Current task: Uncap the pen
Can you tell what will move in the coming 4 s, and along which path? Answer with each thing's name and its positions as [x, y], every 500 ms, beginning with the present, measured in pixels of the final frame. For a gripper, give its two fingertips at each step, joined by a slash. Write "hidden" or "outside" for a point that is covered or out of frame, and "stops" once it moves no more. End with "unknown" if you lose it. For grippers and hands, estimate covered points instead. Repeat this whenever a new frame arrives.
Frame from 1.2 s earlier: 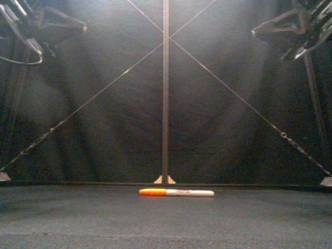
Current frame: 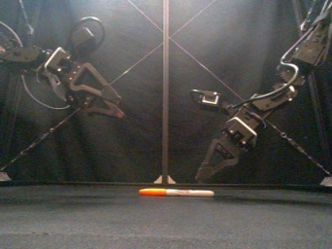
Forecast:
orange pen cap: [153, 192] [150, 186] [139, 158] [131, 144] [130, 141] [130, 137] [112, 134] [97, 128] [94, 126]
white pen with orange tip: [180, 193] [178, 186] [167, 158] [161, 144] [160, 141] [160, 135] [176, 131] [186, 127] [188, 126]
robot's left gripper: [111, 107]/[106, 94] [112, 107]/[106, 95] [120, 111]/[115, 100] [121, 127]/[115, 120] [125, 132]/[120, 126] [124, 132]/[121, 129] [108, 130]/[104, 127] [93, 120]/[87, 116] [92, 119]/[86, 114]
robot's right gripper: [199, 163]/[198, 165] [198, 179]/[197, 179] [185, 143]/[185, 145] [181, 132]/[180, 134] [179, 127]/[178, 130] [180, 123]/[178, 126] [197, 119]/[195, 122] [207, 115]/[204, 118] [208, 116]/[206, 119]

